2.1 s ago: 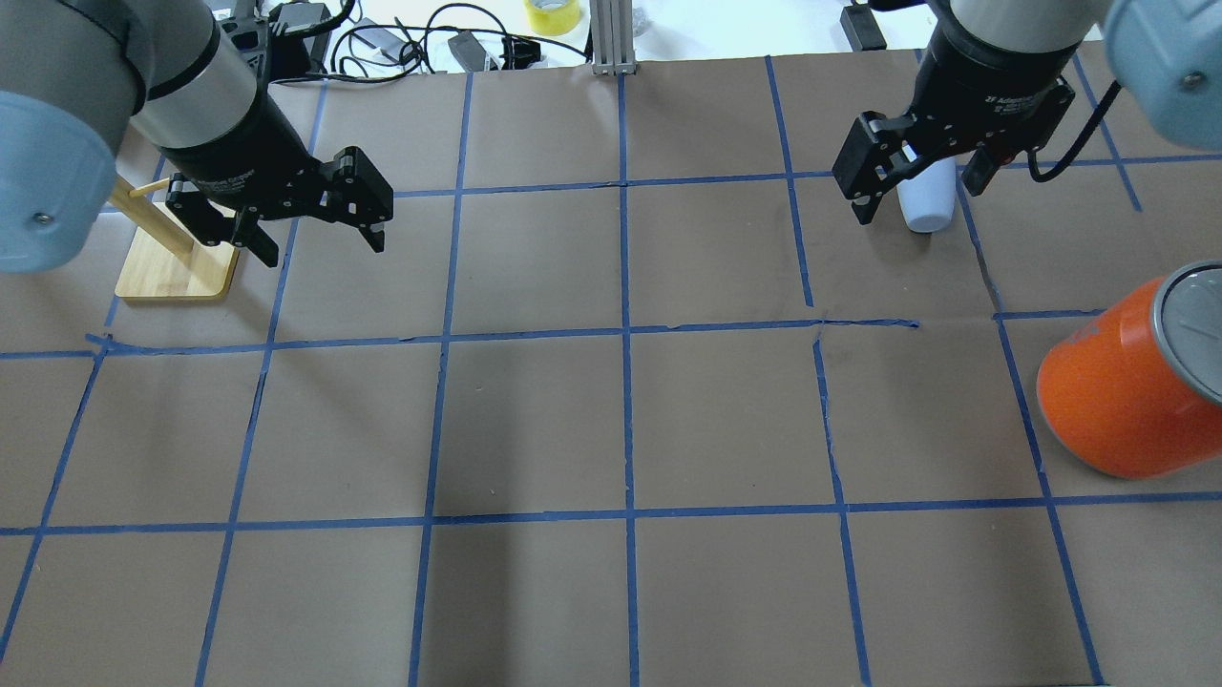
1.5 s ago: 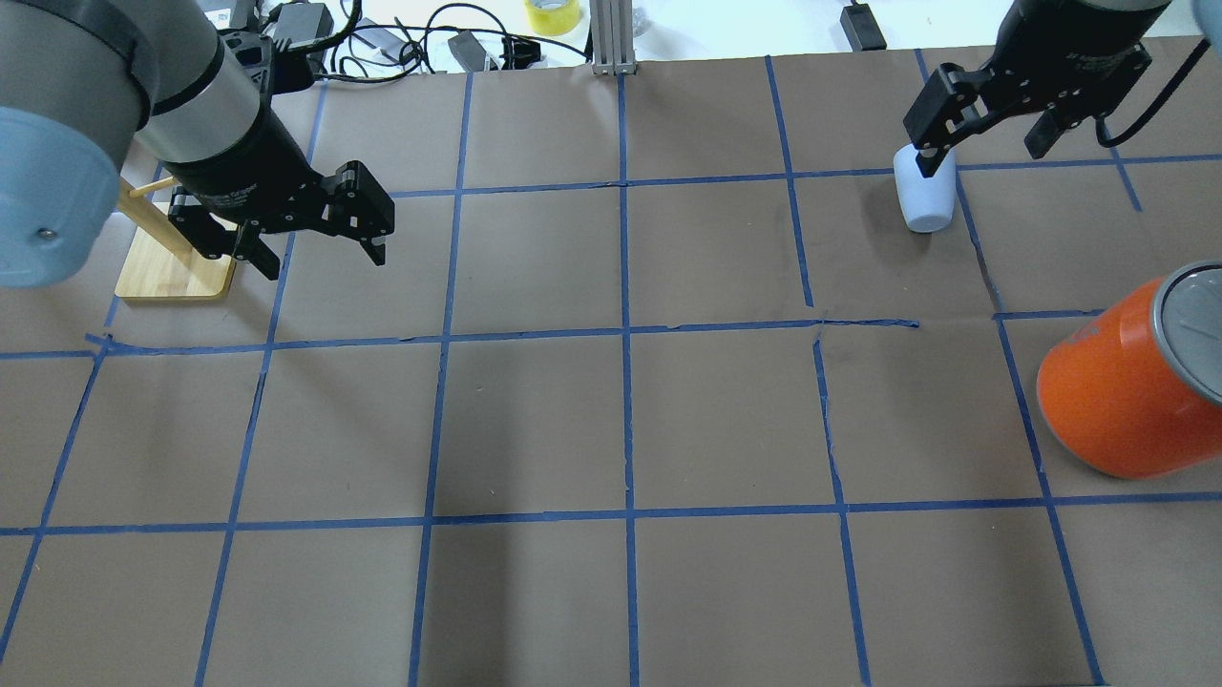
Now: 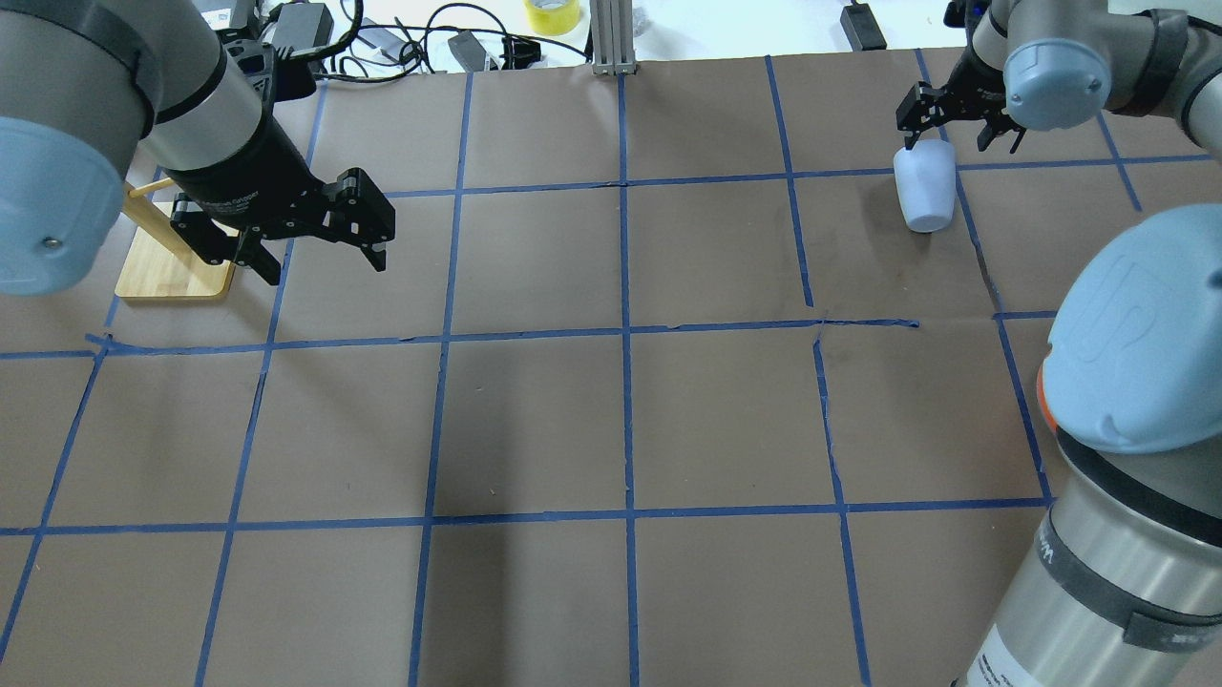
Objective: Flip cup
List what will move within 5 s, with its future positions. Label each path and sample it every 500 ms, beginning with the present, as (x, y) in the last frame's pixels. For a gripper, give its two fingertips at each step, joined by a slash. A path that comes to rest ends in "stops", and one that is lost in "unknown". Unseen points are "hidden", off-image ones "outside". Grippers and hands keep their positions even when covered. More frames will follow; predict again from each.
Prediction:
pale blue cup: (924, 187) (924, 187) (924, 187) (875, 174) (730, 207) (626, 267) (582, 304) stops
robot's left gripper: (282, 277)/(379, 263) (277, 275)/(374, 262) (221, 260)/(320, 246) (166, 259)/(269, 239) (134, 256)/(238, 241) (133, 260)/(237, 246) (132, 258)/(237, 244) (129, 259)/(235, 245) (127, 261)/(232, 248) (133, 270)/(237, 256) (183, 269)/(277, 253)
robot's right gripper: (910, 148)/(976, 149) (899, 163)/(961, 164) (895, 163)/(951, 165) (854, 149)/(907, 137) (682, 193)/(726, 163) (573, 285)/(600, 240) (558, 328)/(564, 276) (552, 335)/(553, 283) (549, 329)/(550, 269) (562, 277)/(577, 212) (712, 217)/(754, 156)

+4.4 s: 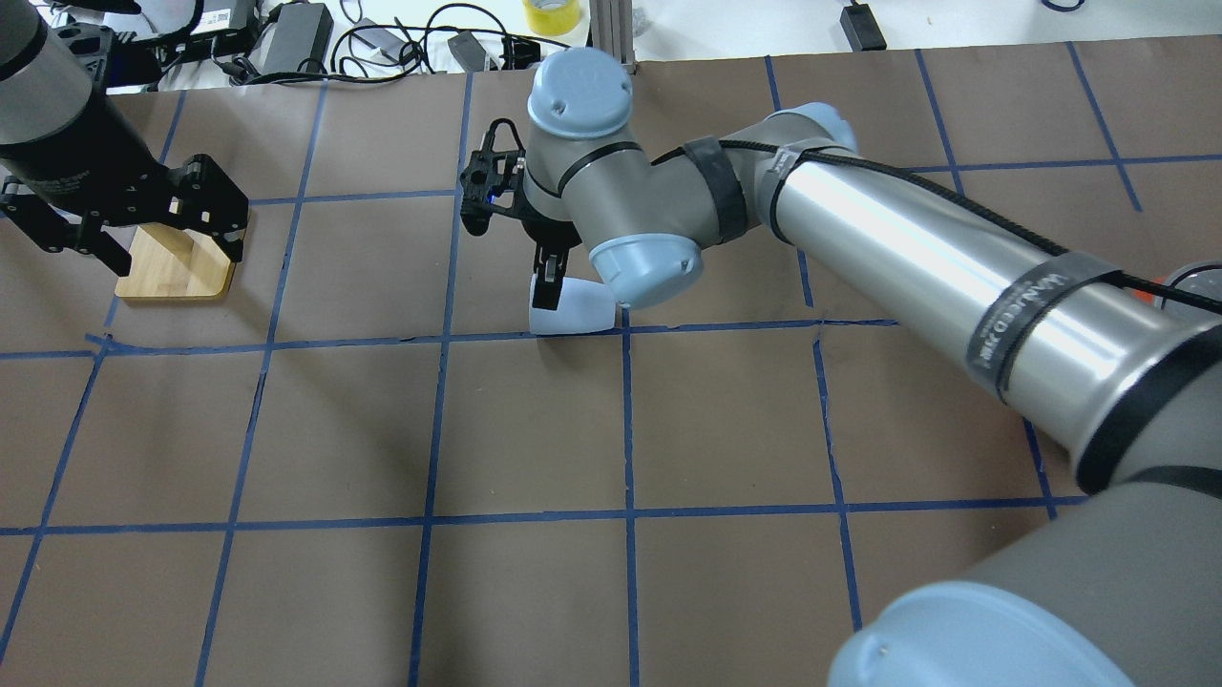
pale blue cup: (573, 307) (573, 307) (573, 307) (573, 307) (573, 307) (573, 307) (573, 309) (554, 296) (514, 276) (458, 235) (413, 204)
robot's left gripper: (131, 267)/(235, 253) (159, 271)/(258, 257) (313, 261)/(386, 235) (437, 270)/(497, 241) (494, 298)/(551, 271) (525, 317)/(579, 290) (545, 318)/(588, 296) (563, 280)/(576, 271) (543, 265)/(546, 263) (477, 212)/(481, 210) (420, 180)/(425, 180)
robot's right gripper: (549, 295)/(558, 232) (670, 217)/(707, 153) (833, 234)/(889, 184) (872, 212)/(968, 189) (867, 169)/(973, 168) stops

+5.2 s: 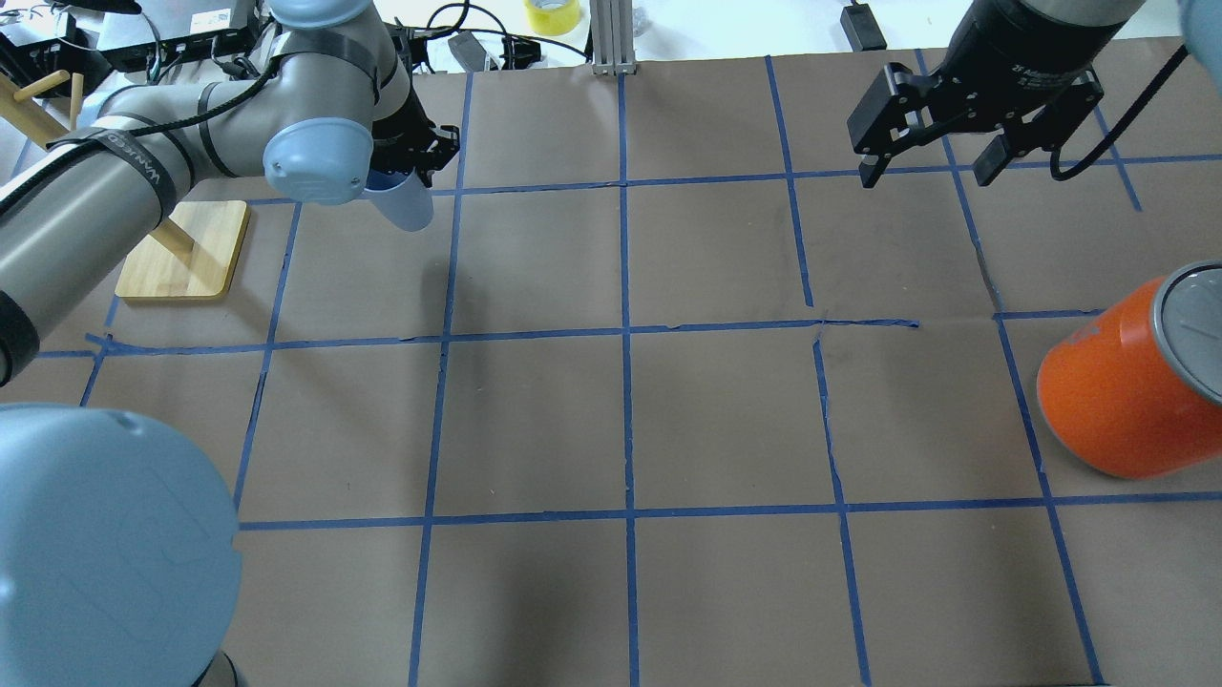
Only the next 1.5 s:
pale blue cup: (397, 195) (385, 199) (372, 204) (359, 208)
robot's left gripper: (399, 181)/(403, 181) (384, 197)/(388, 197) (364, 200)/(389, 198) (308, 185)/(381, 177)

